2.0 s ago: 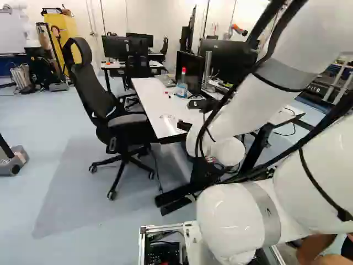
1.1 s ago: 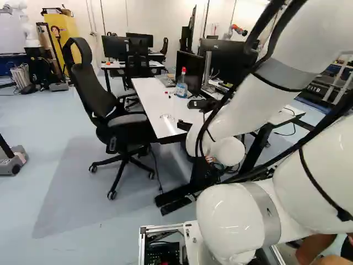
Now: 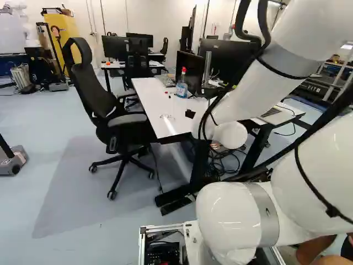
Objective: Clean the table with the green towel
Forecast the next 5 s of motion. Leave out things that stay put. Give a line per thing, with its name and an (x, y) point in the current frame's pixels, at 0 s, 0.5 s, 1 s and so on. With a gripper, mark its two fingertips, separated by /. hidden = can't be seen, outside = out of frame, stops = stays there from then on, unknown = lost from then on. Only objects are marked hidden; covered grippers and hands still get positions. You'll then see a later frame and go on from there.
robot's right gripper: (189, 111)/(213, 113) (197, 109)/(221, 111) (204, 108)/(228, 111) (210, 108)/(233, 112) (212, 108)/(234, 111) (211, 109)/(231, 112) (208, 111)/(228, 114) (209, 112)/(229, 116) (209, 112)/(229, 116) (212, 114)/(224, 116) (217, 115)/(219, 115)

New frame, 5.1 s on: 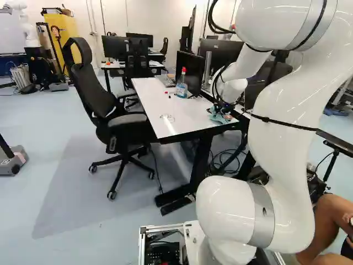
green towel: (220, 114) (219, 113) (217, 109) (215, 102) (208, 102) (202, 102) (194, 103) (187, 103) (183, 103) (181, 105) (181, 107)
robot's right gripper: (217, 115)/(219, 115) (217, 113)/(220, 113) (216, 106)/(218, 107) (214, 101)/(217, 101) (208, 100)/(211, 100) (201, 101)/(203, 101) (193, 103)/(196, 104) (186, 103)/(189, 103) (181, 102)/(183, 102) (180, 104)/(183, 104) (180, 106)/(183, 106)

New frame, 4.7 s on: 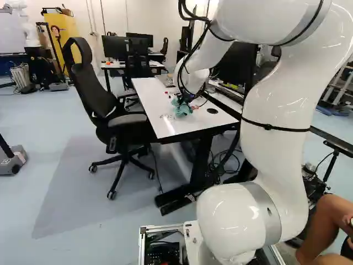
green towel: (181, 107) (181, 107) (182, 109) (182, 112) (183, 114) (182, 114) (181, 114) (180, 113) (173, 112) (166, 112) (162, 114)
robot's right gripper: (180, 106)/(183, 106) (180, 106)/(183, 106) (180, 107)/(183, 107) (181, 110)/(183, 110) (181, 113)/(184, 113) (181, 114)/(184, 114) (181, 114)/(184, 114) (179, 113)/(181, 113) (171, 111)/(174, 111) (164, 111)/(166, 111) (160, 113)/(162, 113)

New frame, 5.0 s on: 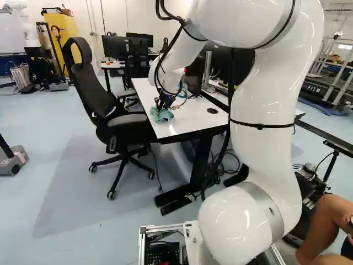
green towel: (162, 114) (165, 118) (173, 119) (175, 116) (177, 114) (172, 113) (166, 113) (160, 114) (161, 117) (168, 119) (176, 119)
robot's right gripper: (160, 113)/(162, 113) (163, 117)/(166, 117) (171, 118)/(174, 118) (178, 117)/(181, 117) (177, 113)/(180, 113) (171, 111)/(174, 111) (164, 111)/(166, 111) (158, 113)/(161, 113) (159, 117)/(162, 117) (167, 119)/(170, 118) (175, 118)/(178, 118)

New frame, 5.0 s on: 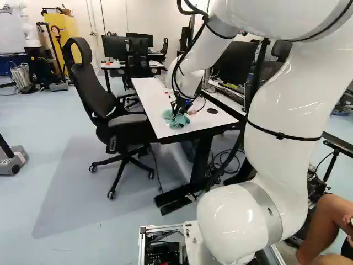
green towel: (176, 119) (178, 116) (177, 116) (179, 118) (181, 117) (183, 117) (184, 112) (184, 106) (183, 104) (182, 106) (181, 108)
robot's right gripper: (175, 118)/(178, 118) (178, 116)/(180, 116) (176, 115)/(179, 115) (177, 117)/(180, 117) (178, 118)/(181, 118) (180, 117)/(184, 117) (183, 111)/(186, 111) (182, 105)/(185, 105) (181, 103)/(184, 103) (180, 105)/(183, 105) (180, 107)/(182, 107)

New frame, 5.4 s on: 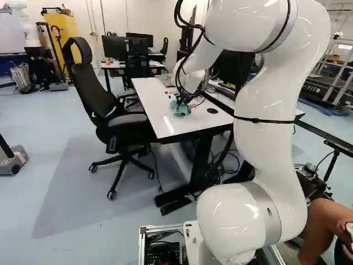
green towel: (180, 108) (180, 108) (181, 109) (181, 110) (182, 112) (182, 112) (179, 111) (172, 110) (166, 111) (163, 114) (163, 115)
robot's right gripper: (179, 107)/(182, 107) (179, 107)/(182, 107) (179, 108)/(182, 108) (180, 110)/(182, 110) (180, 112)/(183, 112) (180, 112)/(183, 112) (177, 111)/(180, 111) (170, 110)/(173, 110) (163, 111)/(166, 111) (160, 114)/(163, 114) (164, 118)/(167, 117)

